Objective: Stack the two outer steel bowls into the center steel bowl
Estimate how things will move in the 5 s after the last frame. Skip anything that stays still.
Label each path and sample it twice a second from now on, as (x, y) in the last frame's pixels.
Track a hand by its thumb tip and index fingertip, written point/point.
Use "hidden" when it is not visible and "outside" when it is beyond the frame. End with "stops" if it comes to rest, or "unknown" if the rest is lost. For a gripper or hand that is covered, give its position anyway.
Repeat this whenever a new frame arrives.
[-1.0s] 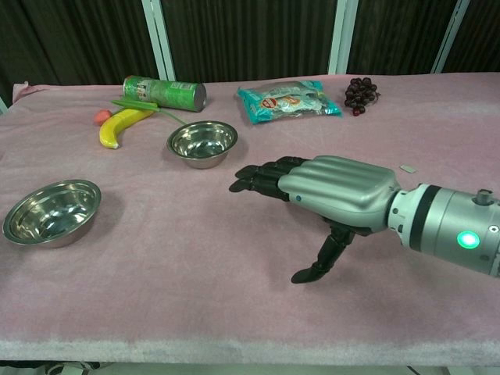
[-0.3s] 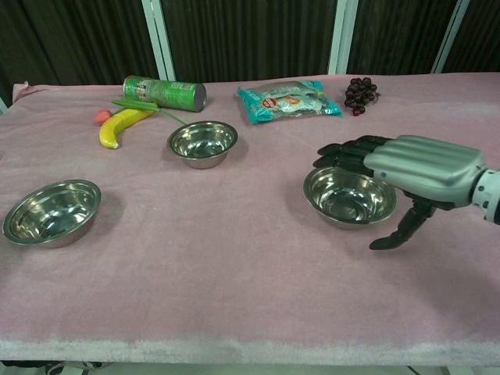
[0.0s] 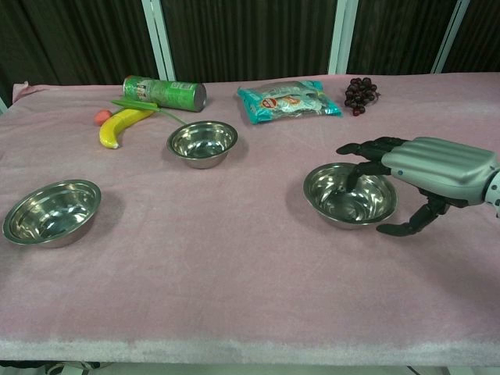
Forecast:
steel bowl: (350, 196) (371, 189) (308, 123) (231, 109) (201, 135) (199, 143) stops
steel bowl: (52, 213) (52, 213) (52, 213) (52, 213) (52, 213) (52, 213) (52, 213) (52, 213) (57, 210) (76, 180) (110, 121)
right robot hand: (378, 228)/(349, 190) (362, 196)/(357, 179) (299, 122)/(299, 109) (217, 108)/(216, 95) (189, 140)/(181, 125) (231, 147)/(204, 90) (332, 143)/(303, 50) outside outside outside outside
left robot hand: outside outside outside outside outside outside outside (27, 251)/(49, 196) (38, 242)/(45, 229) (52, 195)/(52, 184) (91, 131)/(90, 121)

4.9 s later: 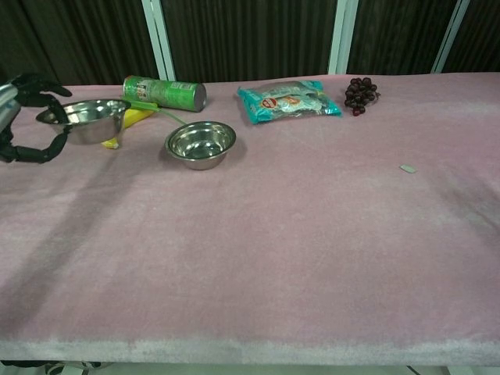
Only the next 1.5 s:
steel bowl: (85, 120) (177, 122) (200, 142) (201, 143)
left robot hand: (66, 133)/(64, 122) (162, 128)/(162, 117) (184, 162)/(193, 111) (72, 182)/(92, 115)

